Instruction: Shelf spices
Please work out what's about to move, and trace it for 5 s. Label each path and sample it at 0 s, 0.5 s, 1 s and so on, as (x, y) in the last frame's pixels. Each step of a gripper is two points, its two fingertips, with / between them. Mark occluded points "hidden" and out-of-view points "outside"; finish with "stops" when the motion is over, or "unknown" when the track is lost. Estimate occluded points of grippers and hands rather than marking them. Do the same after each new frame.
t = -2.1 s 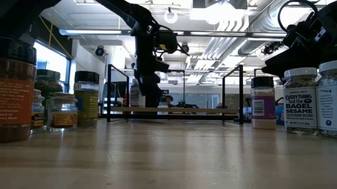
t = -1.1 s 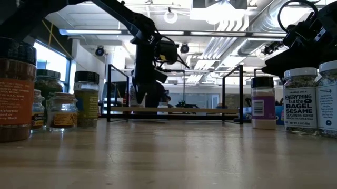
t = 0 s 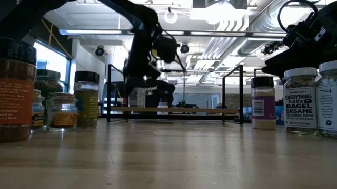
white-lidded bagel seasoning jar: (301, 101) (301, 101) (301, 101) (301, 101) (301, 101) (301, 101) (301, 101) (290, 101) (288, 101) (236, 101) (183, 101)
white-lidded bagel seasoning jar: (330, 99) (330, 99) (330, 99) (330, 99) (330, 99) (330, 99) (330, 99) (328, 93) (321, 121) stops
robot's left gripper: (127, 93)/(127, 93) (151, 21)/(151, 21) (146, 18)/(146, 18) (146, 20)/(146, 20) (138, 13)/(138, 13) (134, 16)/(134, 16) (134, 18)/(134, 18) (134, 21)/(134, 21) (134, 21)/(134, 21) (134, 21)/(134, 21) (102, 35)/(102, 35)
robot's right gripper: (265, 64)/(262, 70) (265, 64)/(262, 69) (265, 64)/(262, 69) (257, 45)/(256, 53) outside/(263, 8) (280, 19)/(271, 30) (317, 55)/(301, 67) (294, 74)/(292, 83) (286, 81)/(286, 86) (219, 72)/(217, 77) (154, 82)/(153, 83)

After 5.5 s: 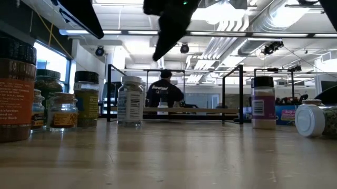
white-lidded bagel seasoning jar: (131, 101) (128, 105) (124, 108) (111, 116) (107, 118) (138, 119) (147, 119) (149, 118) (159, 106) (164, 98) (162, 99)
robot's left gripper: (104, 38)/(104, 38) (133, 59)/(125, 56) (139, 83)/(126, 84) (135, 80)/(124, 79) (116, 88)/(113, 81) (149, 106)/(148, 104) (135, 109)/(135, 108) (148, 120)/(148, 120) (155, 94)/(155, 94) (152, 95)/(152, 95) (132, 68)/(131, 68)
robot's right gripper: (158, 57)/(157, 59) (219, 50)/(216, 59) (220, 45)/(221, 58) (220, 45)/(221, 58) (191, 57)/(197, 71) (189, 57)/(195, 71) (181, 93)/(193, 109) (160, 114)/(173, 128) (169, 93)/(174, 96) (179, 104)/(178, 94) (195, 91)/(197, 86)

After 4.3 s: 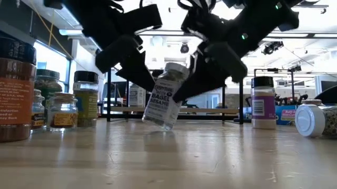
white-lidded bagel seasoning jar: (166, 97) (162, 99) (162, 99) (162, 99) (161, 98) (143, 86) (133, 81) (135, 85) (136, 90) stops
robot's left gripper: (157, 92)/(157, 92) (130, 92)/(129, 93) (162, 55)/(161, 51) (168, 78)/(169, 75) (168, 73)/(168, 70) (145, 51)/(144, 51) (139, 72)/(139, 73) (138, 74)/(137, 77) (138, 73)/(138, 76) (138, 66)/(140, 67) (139, 78)/(139, 78)
robot's right gripper: (177, 101)/(176, 93) (185, 96)/(186, 90) (202, 88)/(204, 84) (207, 86)/(210, 82) (209, 88)/(212, 83) (212, 90)/(214, 84) (212, 90)/(214, 84) (212, 90)/(214, 84) (212, 90)/(214, 84) (210, 89)/(213, 83) (209, 88)/(213, 83)

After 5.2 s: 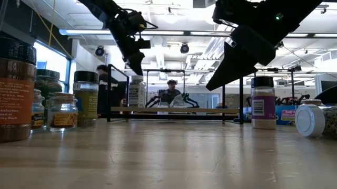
robot's left gripper: (143, 76)/(143, 76) (139, 74)/(139, 74) (142, 80)/(142, 80) (143, 67)/(143, 67) (129, 68)/(129, 68) (126, 65)/(126, 65) (127, 33)/(127, 33) (129, 27)/(129, 27) (130, 22)/(130, 22) (117, 43)/(117, 43) (117, 50)/(117, 50)
robot's right gripper: (209, 88)/(213, 83) (208, 89)/(212, 83) (208, 89)/(212, 83) (208, 88)/(212, 83) (175, 45)/(180, 49) (158, 82)/(160, 83) (153, 92)/(153, 92) (149, 98)/(149, 98) (147, 94)/(147, 94) (155, 86)/(155, 86) (138, 85)/(138, 85)

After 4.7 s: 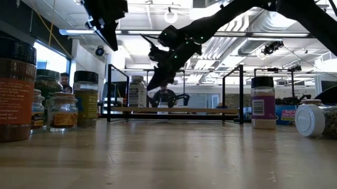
white-lidded bagel seasoning jar: (321, 121) (321, 121) (321, 121) (321, 121) (321, 121) (321, 121) (321, 121) (317, 119) (307, 112) (278, 95) (186, 53)
robot's left gripper: (117, 51)/(117, 51) (117, 50)/(117, 50) (117, 50)/(117, 50) (117, 50)/(117, 50) (117, 49)/(117, 49) (113, 48)/(113, 48) (134, 36)/(134, 36) (133, 30)/(133, 30) (132, 29)/(132, 29) (132, 28)/(132, 28) (129, 24)/(129, 24)
robot's right gripper: (147, 88)/(147, 88) (137, 87)/(137, 87) (137, 85)/(137, 85) (134, 80)/(134, 80) (134, 73)/(134, 73) (195, 32)/(195, 32) (281, 14)/(279, 16) outside/(305, 93) (334, 133)/(301, 127) (268, 93)/(254, 93) (163, 24)/(160, 30)

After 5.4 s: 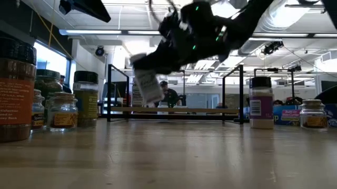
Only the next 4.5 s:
white-lidded bagel seasoning jar: (146, 78) (141, 98) (140, 101) (140, 101) (140, 102) (141, 102) (136, 83) (138, 81) (137, 87) (137, 90)
robot's left gripper: (111, 20)/(111, 20) (112, 24)/(112, 24) (121, 41)/(122, 40) (138, 74)/(136, 73) (144, 91)/(135, 92) (149, 88)/(143, 89) (144, 66)/(144, 66) (141, 71)/(144, 70) (142, 78)/(144, 79) (142, 77)/(144, 79)
robot's right gripper: (134, 67)/(134, 70) (131, 76)/(133, 81) (145, 44)/(148, 51) (201, 18)/(199, 24) stops

